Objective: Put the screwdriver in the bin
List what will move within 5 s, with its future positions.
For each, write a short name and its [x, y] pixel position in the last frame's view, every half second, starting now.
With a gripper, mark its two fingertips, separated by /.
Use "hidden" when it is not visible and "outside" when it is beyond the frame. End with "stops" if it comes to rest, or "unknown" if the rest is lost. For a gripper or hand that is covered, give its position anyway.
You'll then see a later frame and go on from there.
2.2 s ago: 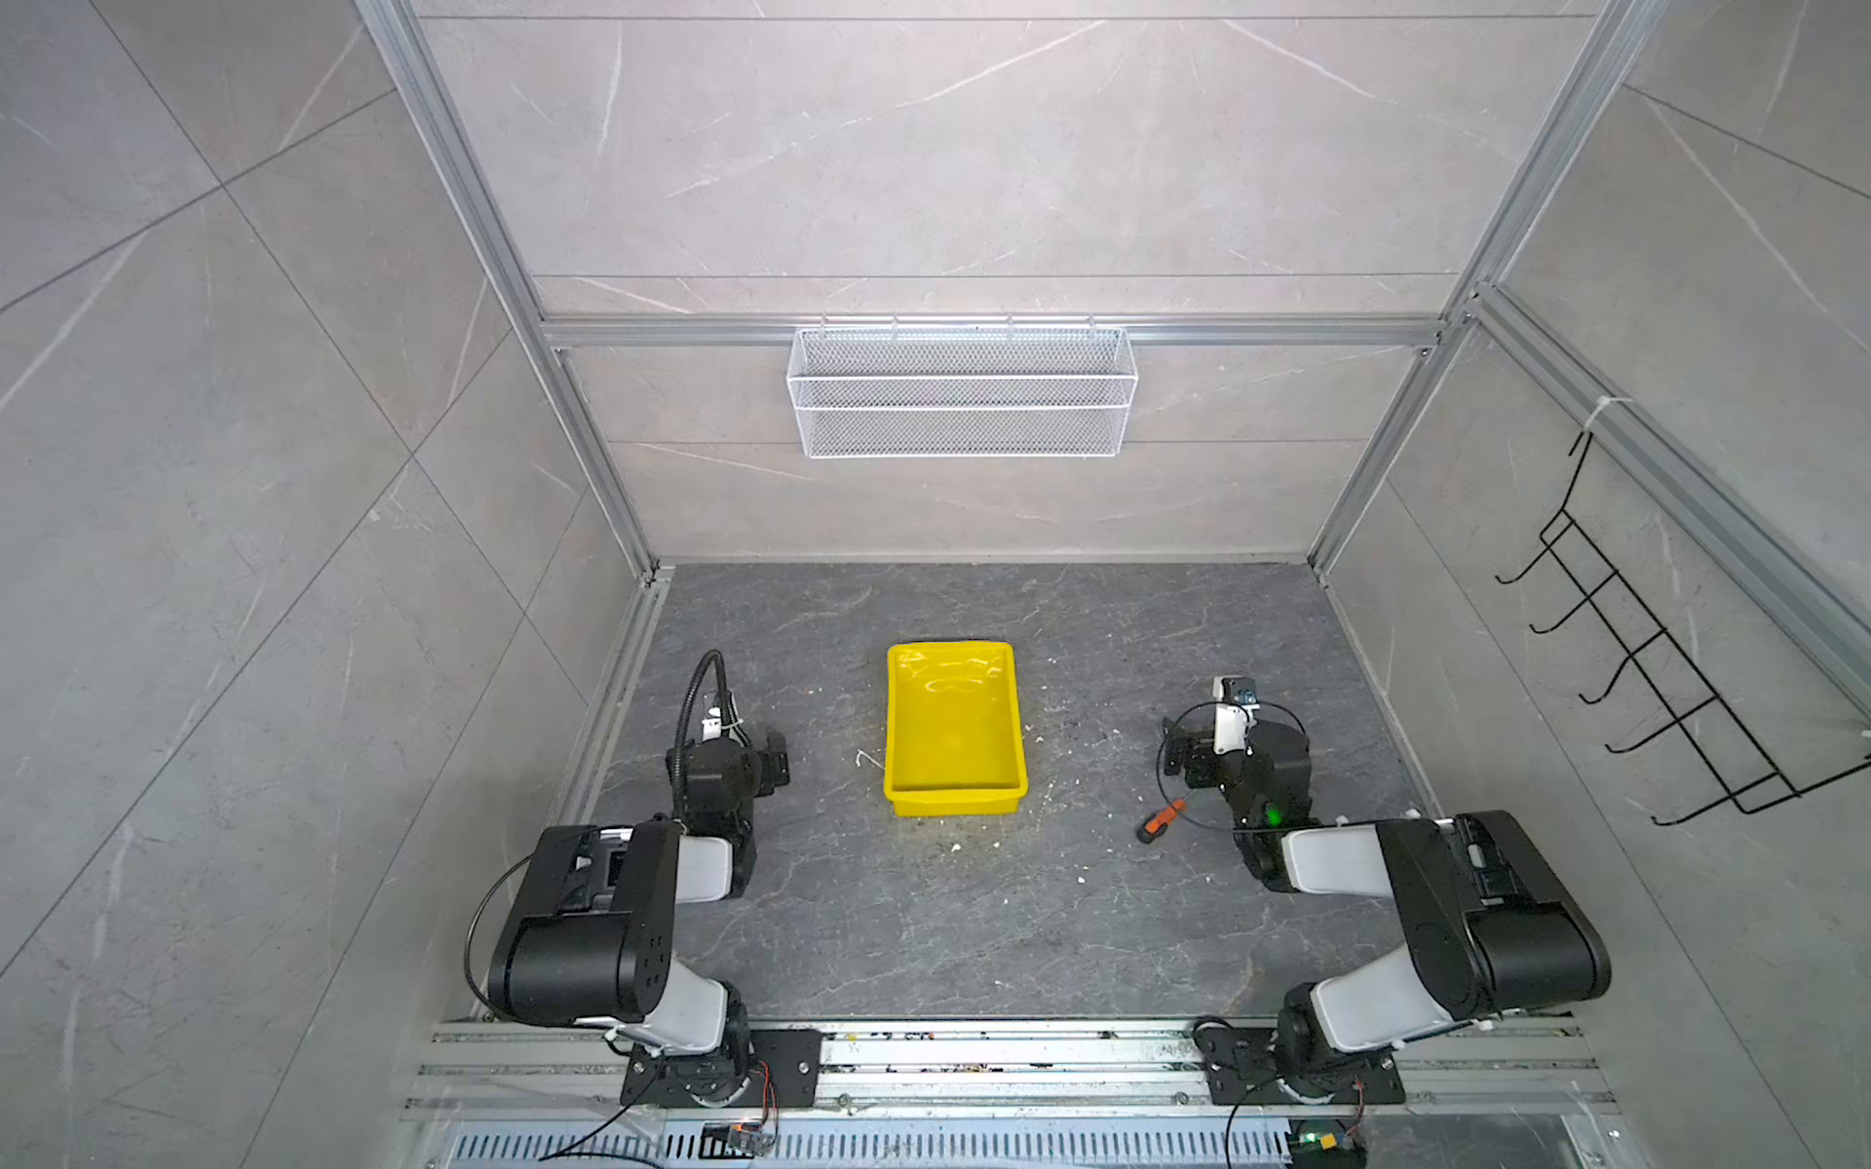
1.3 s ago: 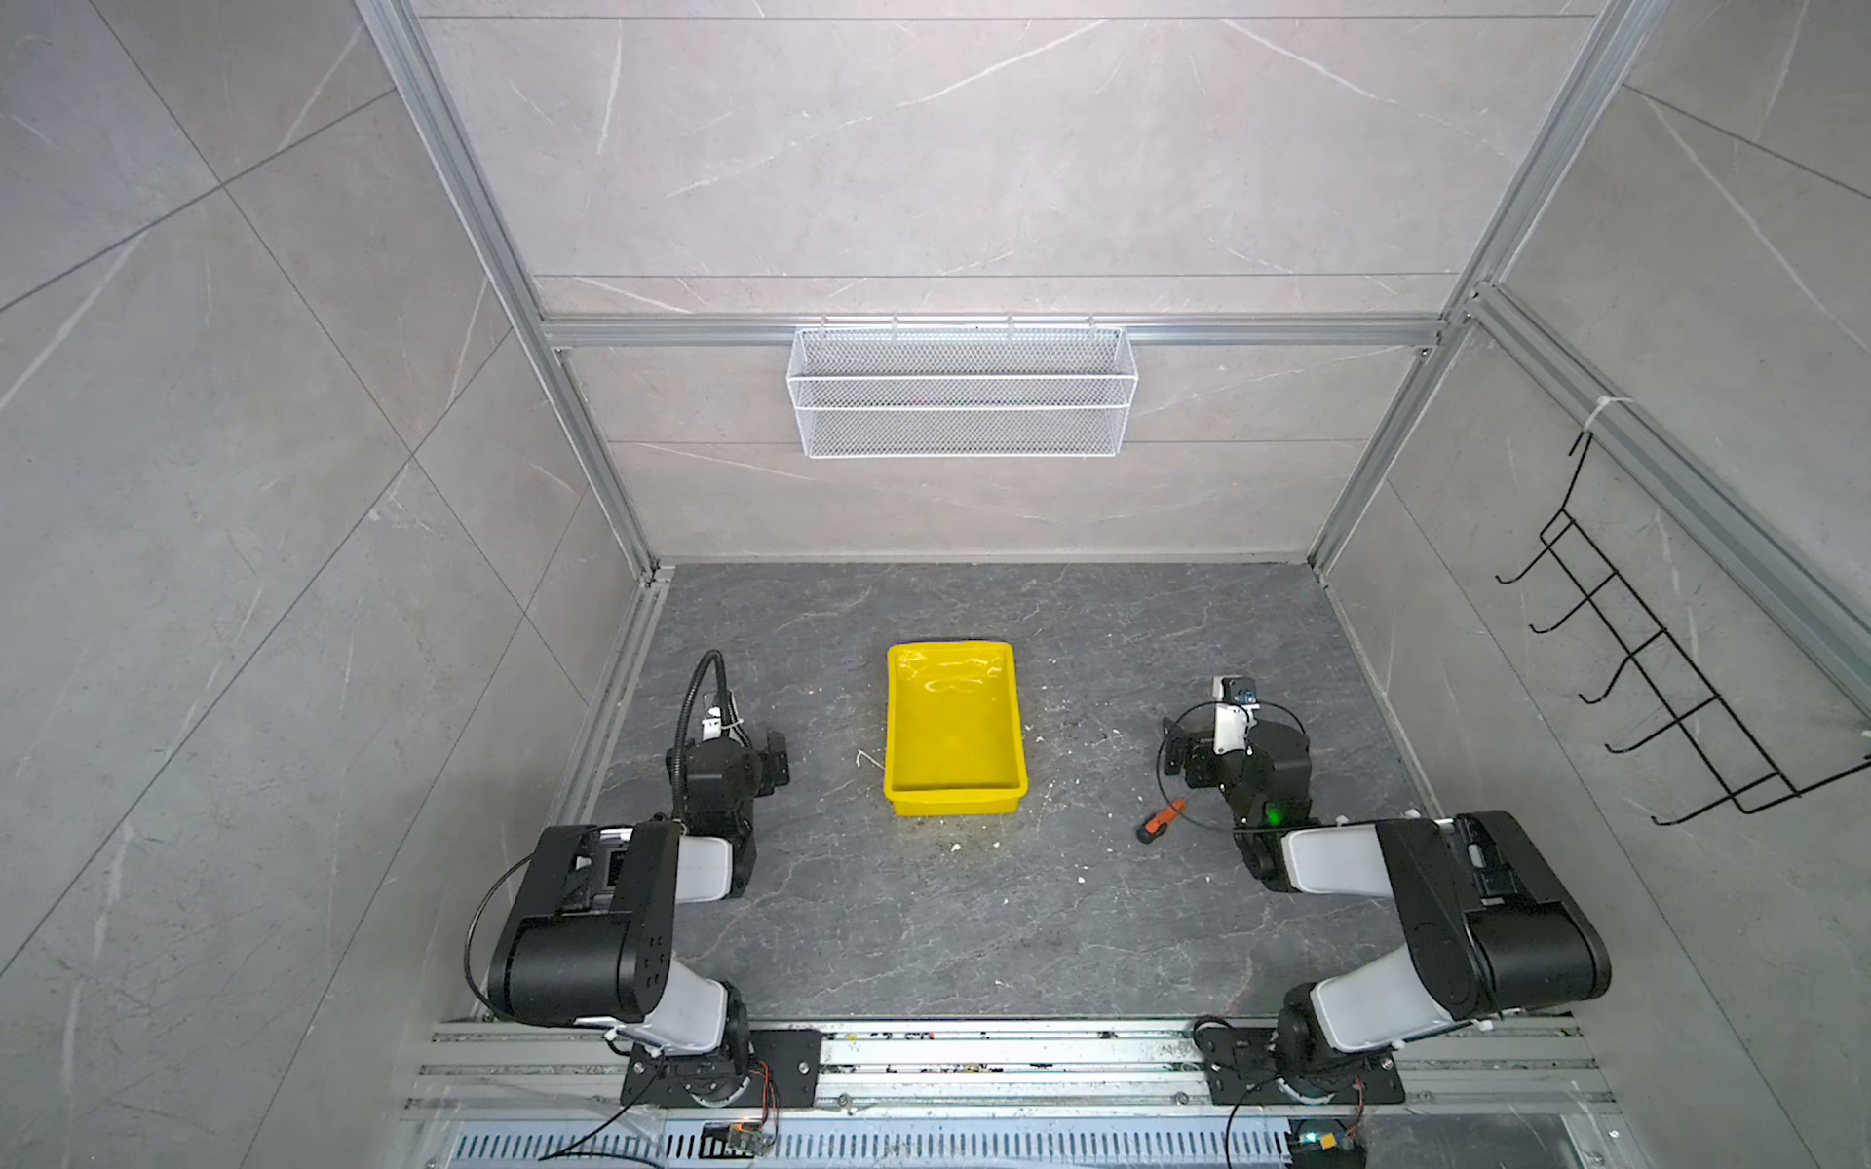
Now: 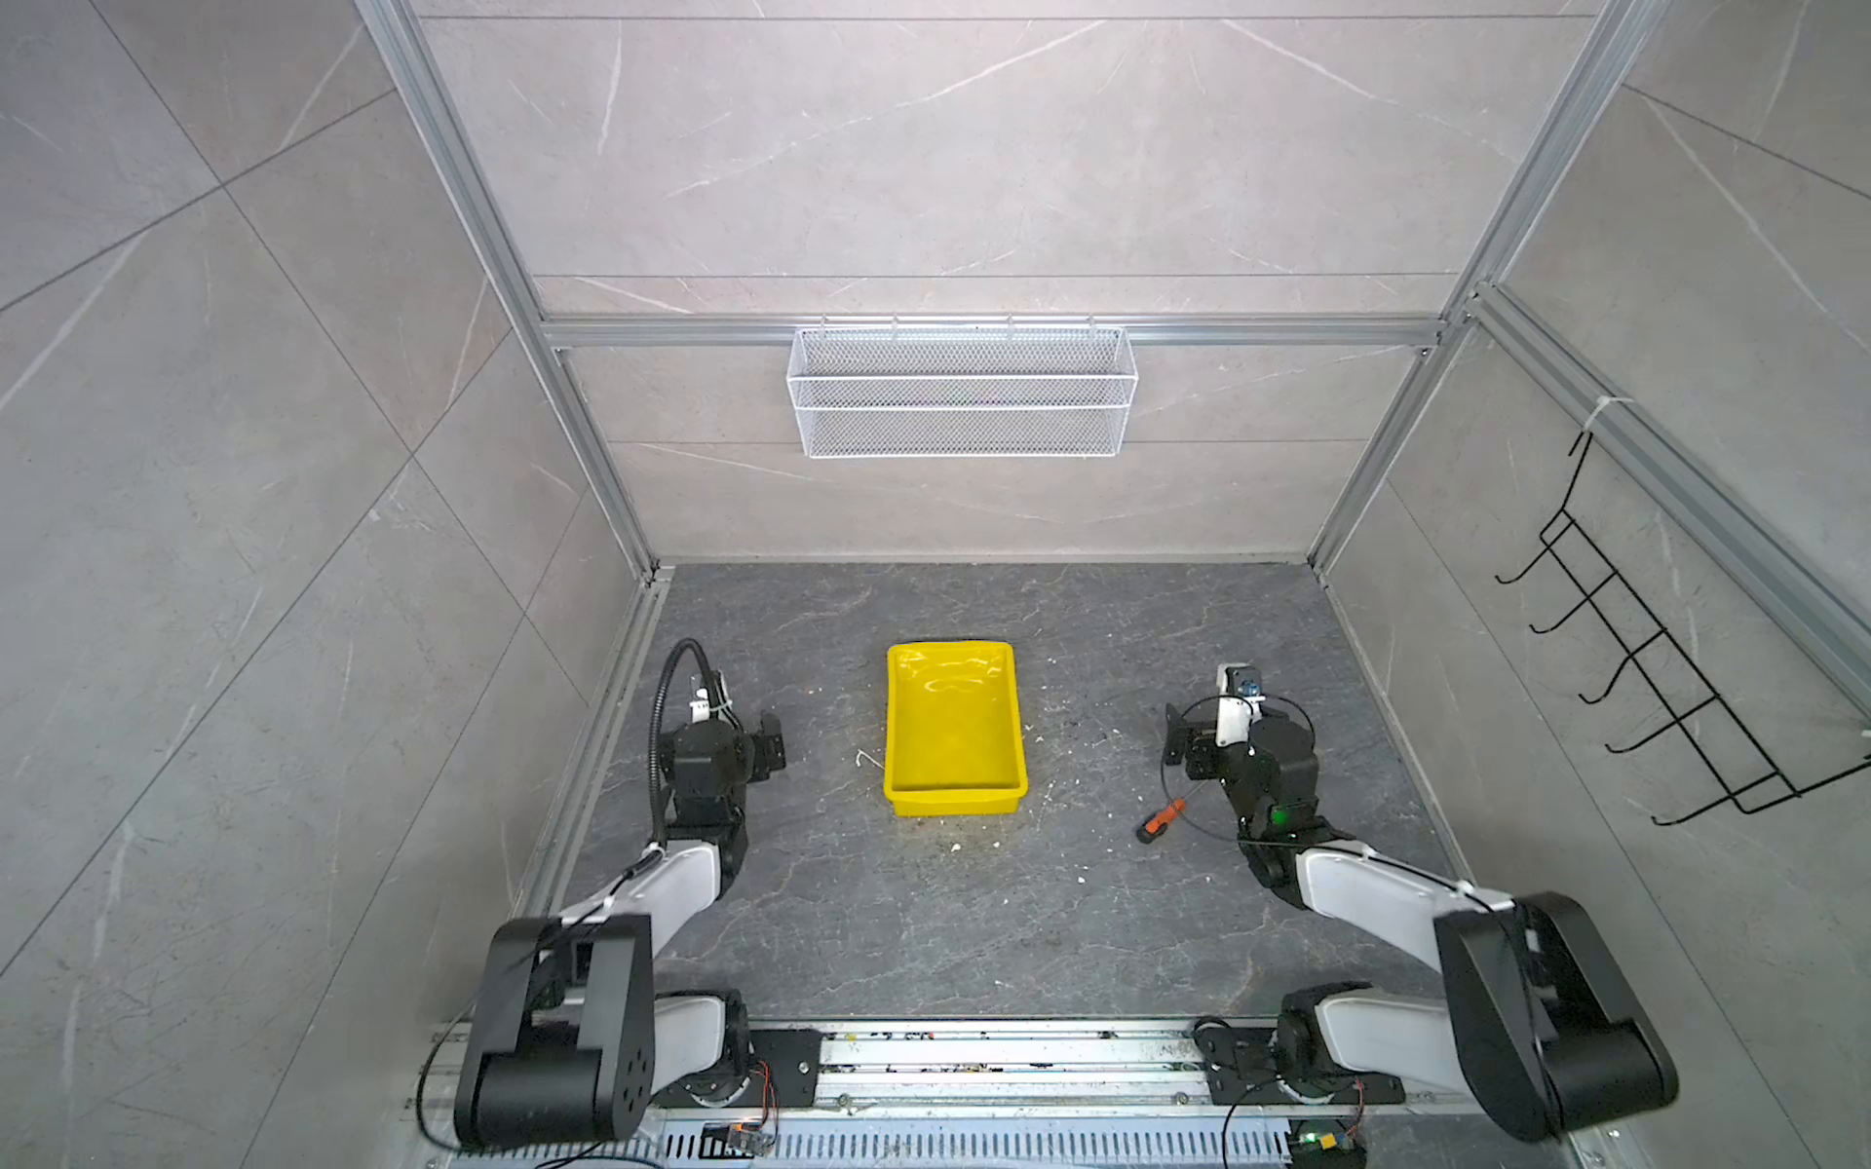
left gripper: [675, 722]/[769, 716] [687, 767]/[761, 752] [705, 807]/[762, 784] [753, 814]/[802, 796] [801, 793]/[834, 770] [827, 769]/[851, 734] stops
right gripper: [1172, 710]/[1269, 713] [1190, 713]/[1267, 731] [1197, 717]/[1256, 747] [1168, 722]/[1216, 755] [1172, 732]/[1213, 770] [1172, 783]/[1210, 836] [1156, 794]/[1192, 848] [1149, 801]/[1179, 845] [1153, 810]/[1171, 836] [1141, 804]/[1155, 819] [985, 728]/[1000, 741]

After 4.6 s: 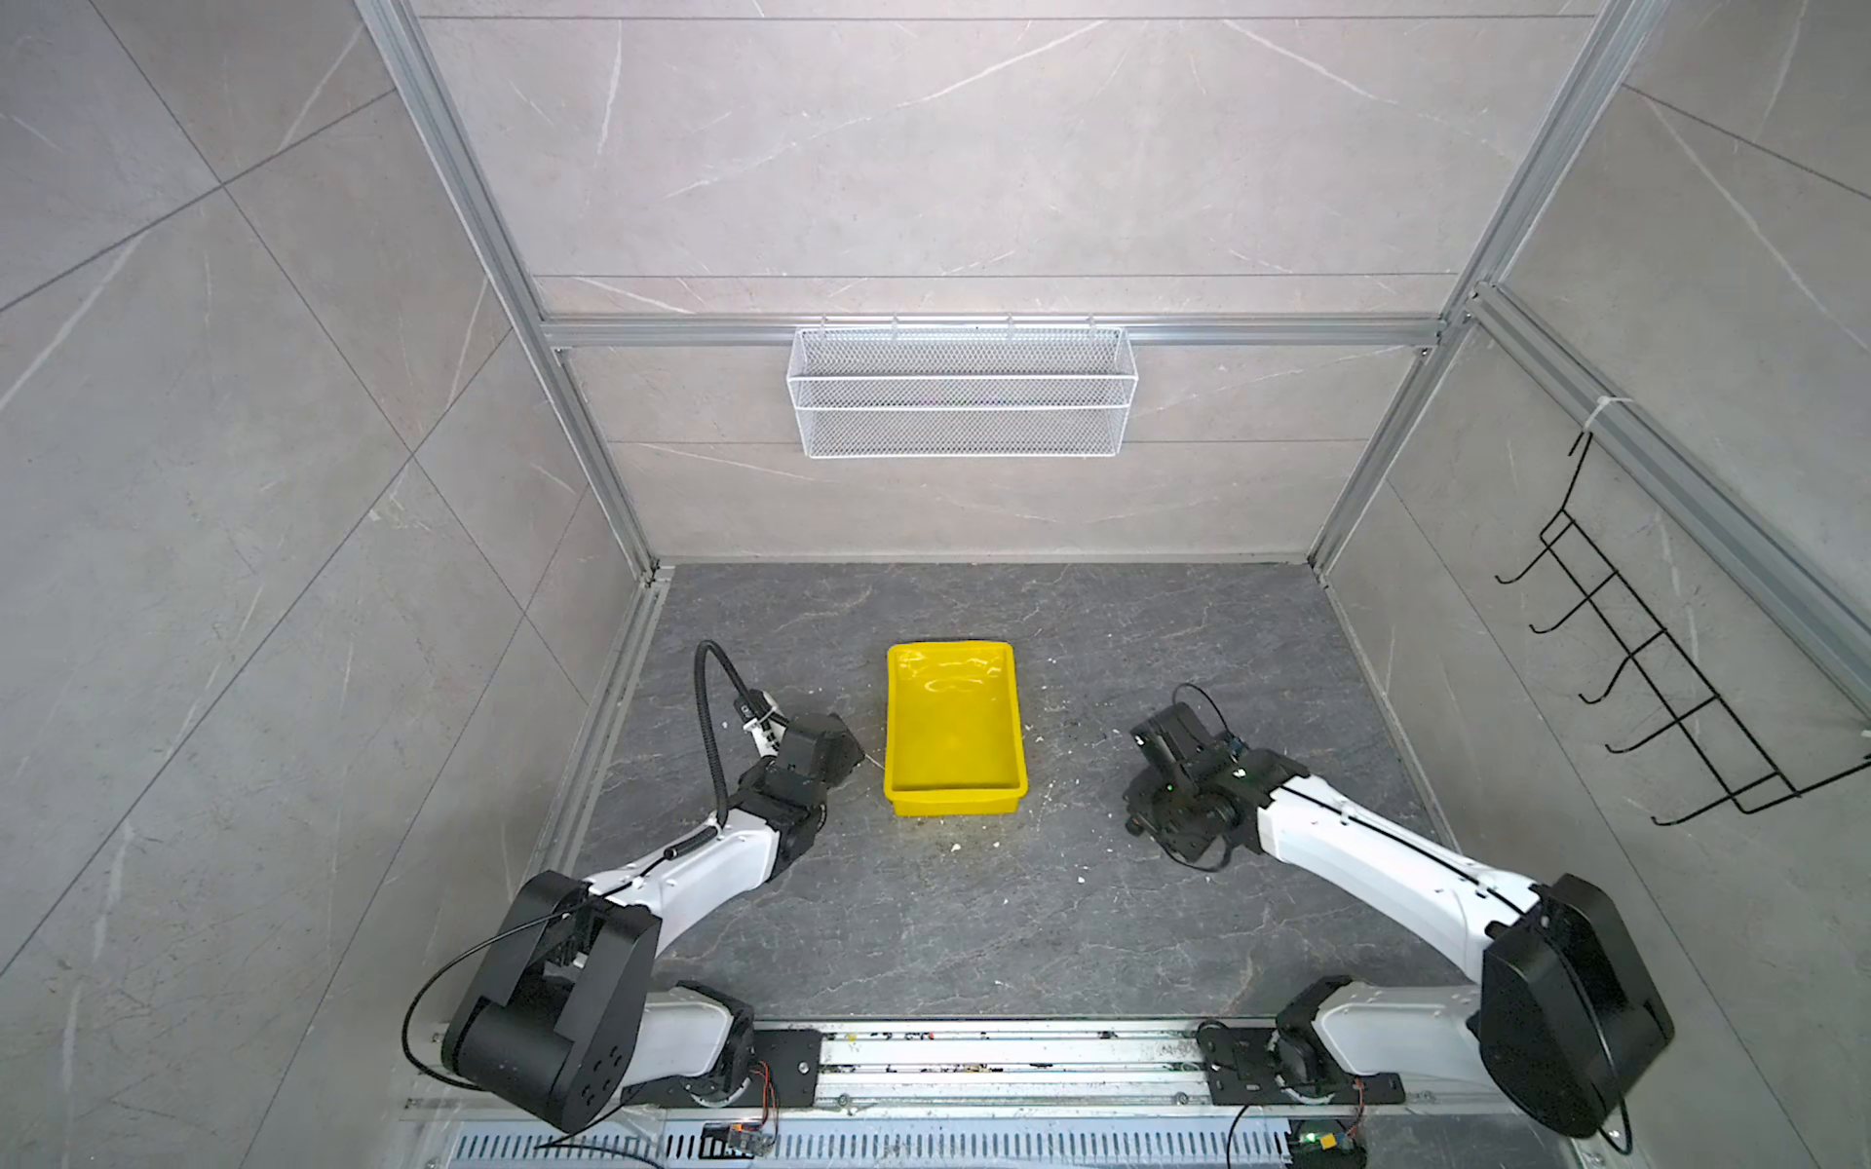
orange-handled screwdriver: [1155, 804] hidden hidden [921, 742] stops
left gripper: [839, 772]/[854, 736] [836, 777]/[851, 742] [838, 777]/[852, 742] [839, 777]/[854, 742] [839, 776]/[854, 741] [839, 774]/[854, 741] [839, 774]/[854, 742] [839, 774]/[854, 742] [837, 769]/[854, 736] [822, 748]/[859, 715] [765, 716]/[851, 702]
right gripper: [1137, 801]/[1152, 815] [947, 710]/[962, 722] [928, 731]/[946, 738] [909, 751]/[930, 754] [929, 714]/[960, 743] [1025, 716]/[1061, 754] [1084, 721]/[1131, 754] [1098, 712]/[1168, 738] [1136, 739]/[1248, 730] [1169, 728]/[1270, 728] [1178, 731]/[1274, 731]

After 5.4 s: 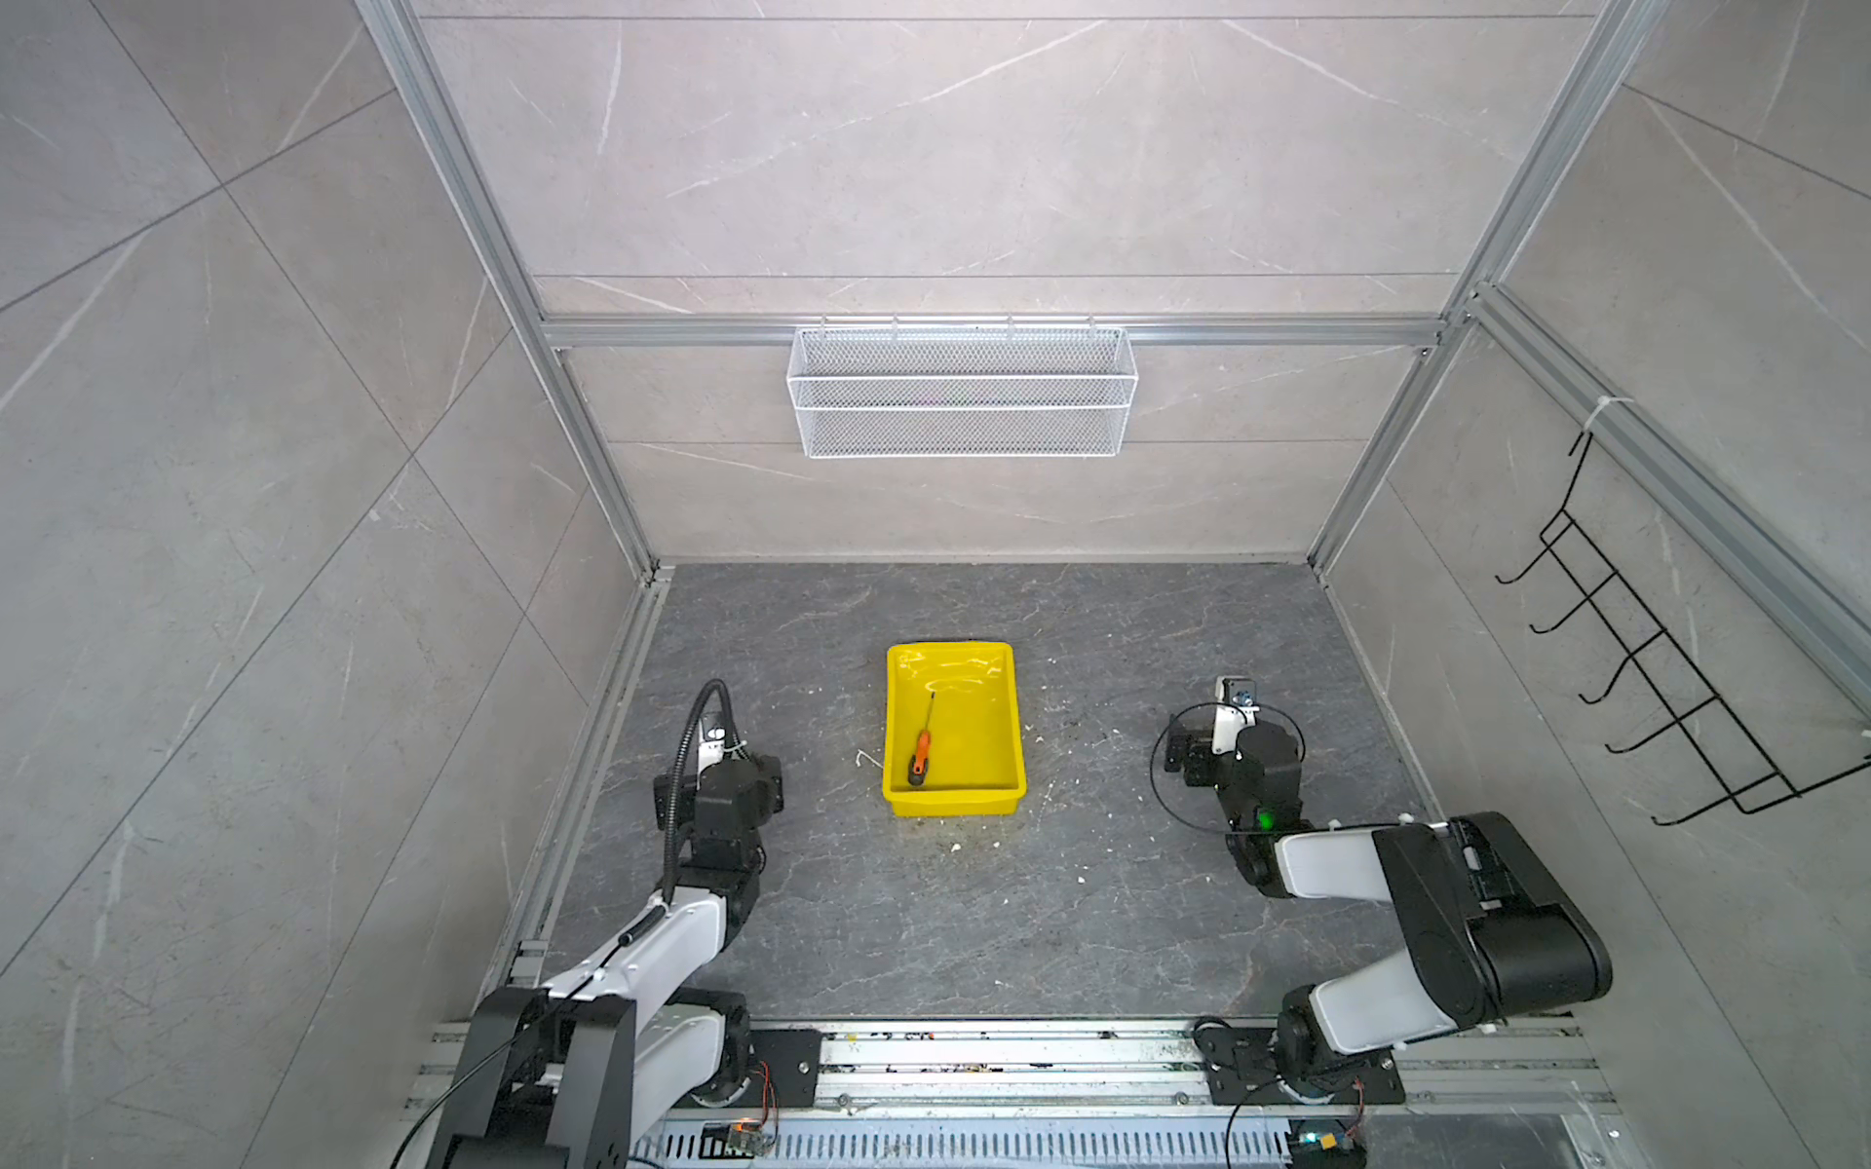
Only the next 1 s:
left gripper: [667, 777]/[769, 763] [669, 763]/[769, 751] [684, 742]/[778, 734]

